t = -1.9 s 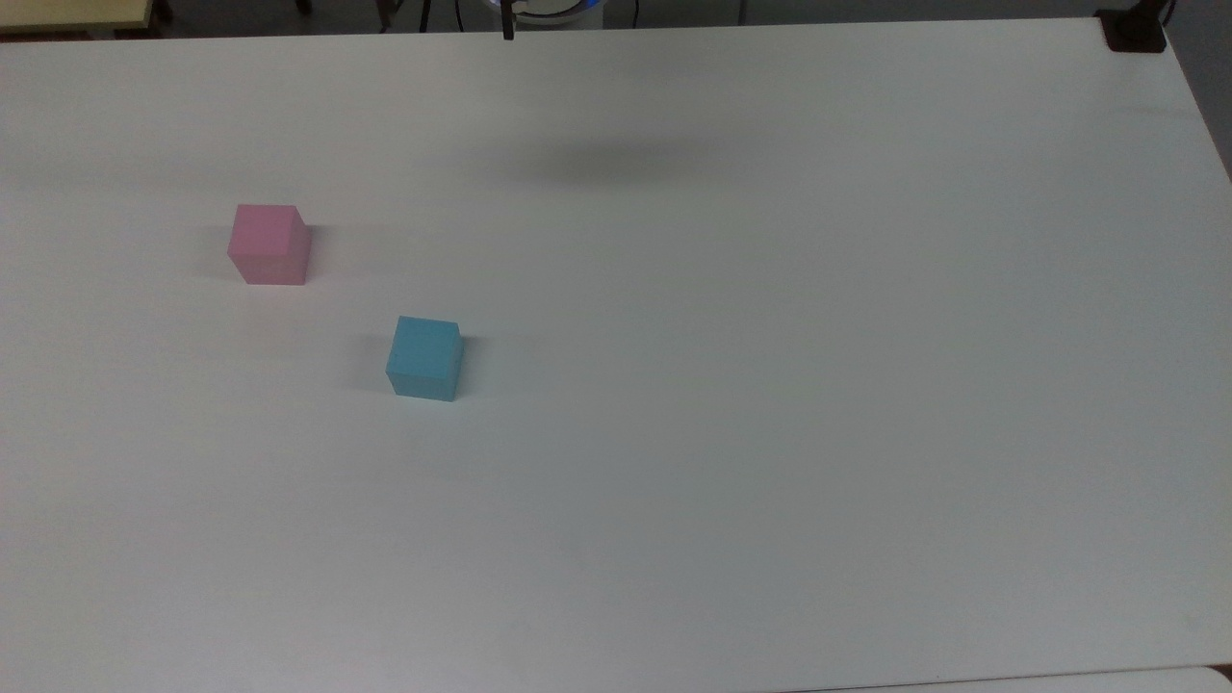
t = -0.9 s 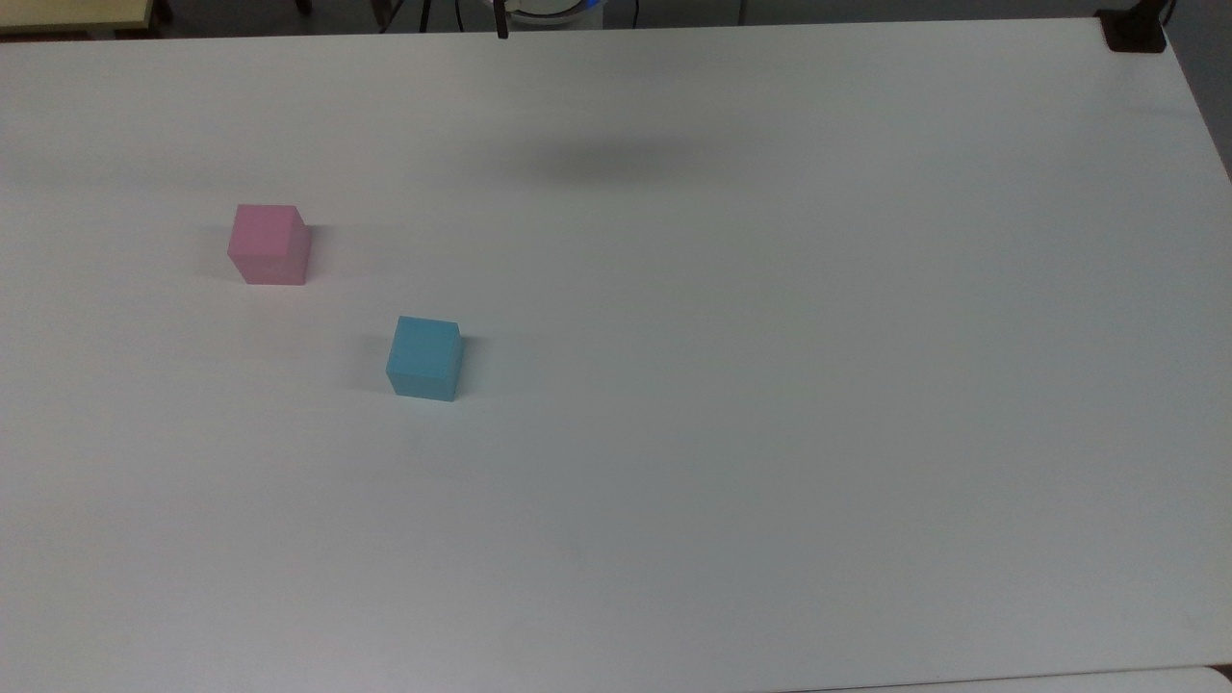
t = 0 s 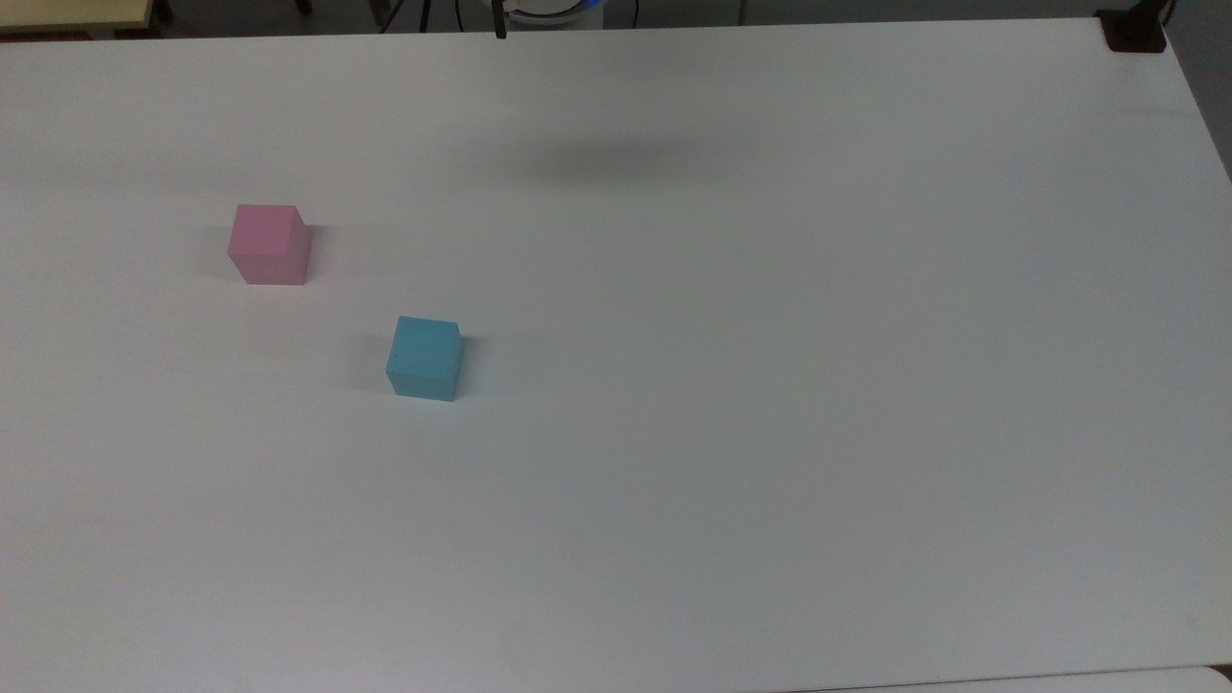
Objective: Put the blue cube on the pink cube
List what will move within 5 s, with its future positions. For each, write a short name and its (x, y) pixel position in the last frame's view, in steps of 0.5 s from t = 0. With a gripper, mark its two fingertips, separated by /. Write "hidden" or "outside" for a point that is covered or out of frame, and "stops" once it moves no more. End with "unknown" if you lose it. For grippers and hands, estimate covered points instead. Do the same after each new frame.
gripper: (385, 17)/(493, 27) (382, 21)/(489, 31) (356, 81)/(464, 92) (361, 218)/(458, 234) (369, 300)/(456, 319) (357, 329)/(441, 348) (376, 341)/(442, 355) (379, 343)/(440, 356) (363, 335)/(447, 354) (353, 334)/(438, 353) (347, 333)/(432, 354)

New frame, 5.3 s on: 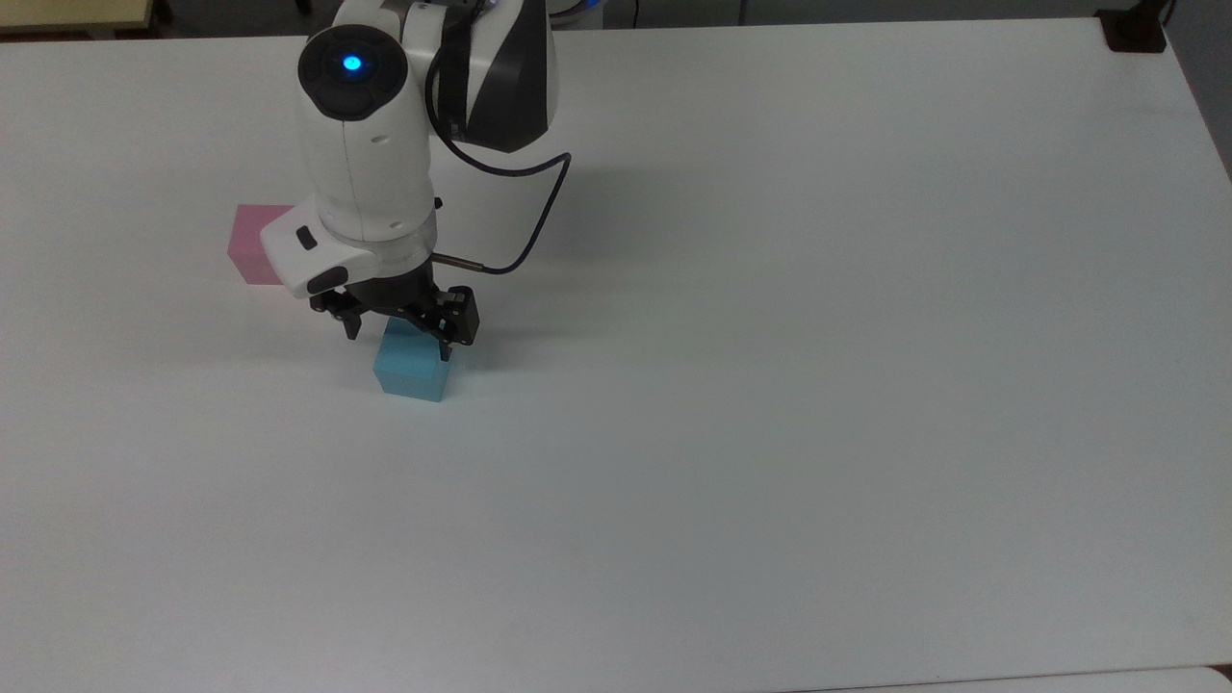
blue cube: (414, 358) (414, 358) (364, 284) (294, 219) (255, 209) (251, 211) (247, 206) stops
gripper: (356, 335)/(441, 355) (385, 347)/(437, 359) (354, 302)/(403, 315) (264, 182)/(317, 193) (226, 202)/(277, 211) (214, 198)/(265, 205) (219, 197)/(272, 203) (186, 182)/(274, 194) (185, 37)/(278, 52) outside outside

